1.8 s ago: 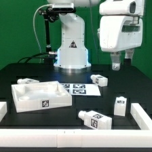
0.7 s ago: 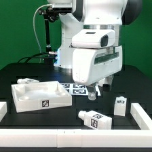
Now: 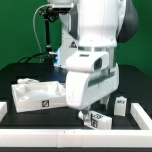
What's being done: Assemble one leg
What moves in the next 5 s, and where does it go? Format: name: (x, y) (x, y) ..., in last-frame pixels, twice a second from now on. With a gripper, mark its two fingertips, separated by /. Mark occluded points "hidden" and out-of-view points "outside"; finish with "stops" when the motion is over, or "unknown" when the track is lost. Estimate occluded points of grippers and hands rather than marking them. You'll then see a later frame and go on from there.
white table leg with tags: (96, 120) (96, 120) (93, 110) (90, 84) (85, 82) (82, 83) (84, 88) (86, 92) stops
gripper: (89, 120)/(101, 112) (89, 127)/(98, 120) (88, 108)/(94, 105) (86, 86)/(91, 85) (84, 82)/(90, 81) (78, 83)/(85, 82) (84, 92)/(90, 90) (79, 94)/(89, 91) (85, 79)/(104, 77) (94, 78)/(115, 77) (99, 80)/(123, 81)

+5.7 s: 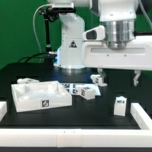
white table leg with tags: (120, 106) (120, 106) (120, 106) (120, 106) (118, 104) (113, 95) (111, 87) (114, 93) stops
gripper: (108, 83)/(131, 84) (113, 95)/(137, 96) (111, 101)/(134, 102) (107, 104)/(130, 105) (114, 104)/(124, 104) (105, 86)/(114, 86) (106, 84)/(115, 84) (109, 92)/(118, 92) (103, 89)/(121, 89) (77, 68)/(98, 66) (76, 68)/(98, 66)

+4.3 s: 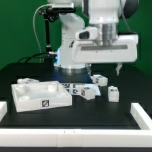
white square tabletop: (41, 96) (41, 96) (41, 96) (41, 96) (41, 96) (41, 96) (41, 96) (42, 96) (47, 93) (65, 95) (79, 98)
gripper: (92, 74)/(112, 74) (77, 68)/(98, 66) (59, 71)/(80, 68) (39, 74)/(60, 70) (16, 82)/(38, 79) (10, 85)/(32, 83) (5, 99)/(27, 96) (12, 99)/(19, 97) (16, 97)/(18, 96) (31, 87)/(33, 87) (55, 96)/(57, 96)

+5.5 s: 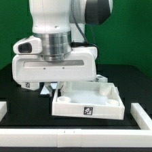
white square tabletop: (87, 100) (104, 112) (110, 117) (110, 118) stops
gripper: (55, 97)/(57, 97) (68, 109)/(70, 109) (74, 115)/(76, 115) (74, 115)/(76, 115) (74, 120)/(76, 120) (74, 120)/(76, 120) (71, 88)/(95, 87) (79, 81)/(103, 80) (104, 83)/(127, 84) (104, 81)/(126, 82) (107, 86)/(128, 87)

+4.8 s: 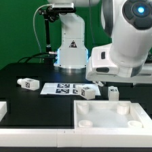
white table leg with tags: (113, 94) (113, 94) (113, 94) (113, 94) hidden (118, 78) (127, 69) (137, 74) (138, 82) (139, 88) (137, 92)
gripper: (108, 85)/(129, 86) (107, 86)/(128, 87) (109, 86)/(130, 87) (104, 94)/(124, 96) (109, 96)/(118, 96) (113, 76)/(122, 77) (121, 69)/(132, 69) (131, 71)/(143, 70) (132, 75)/(144, 74) (133, 79)/(146, 78) (128, 83)/(141, 83)

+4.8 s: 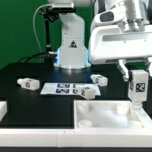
white table leg with tags: (138, 89) (135, 96) (137, 103) (137, 107) (137, 109) (135, 109) (135, 109) (135, 109) (137, 109) (135, 109) (136, 109)
gripper: (131, 80)/(144, 79) (129, 89)/(141, 88) (131, 95)/(143, 94) (130, 98)/(143, 97) (131, 100)/(143, 100) (127, 102)/(148, 100) (126, 102)/outside (123, 103)/(151, 100) (130, 101)/(143, 101) (130, 101)/(144, 103) (132, 102)/(142, 105)

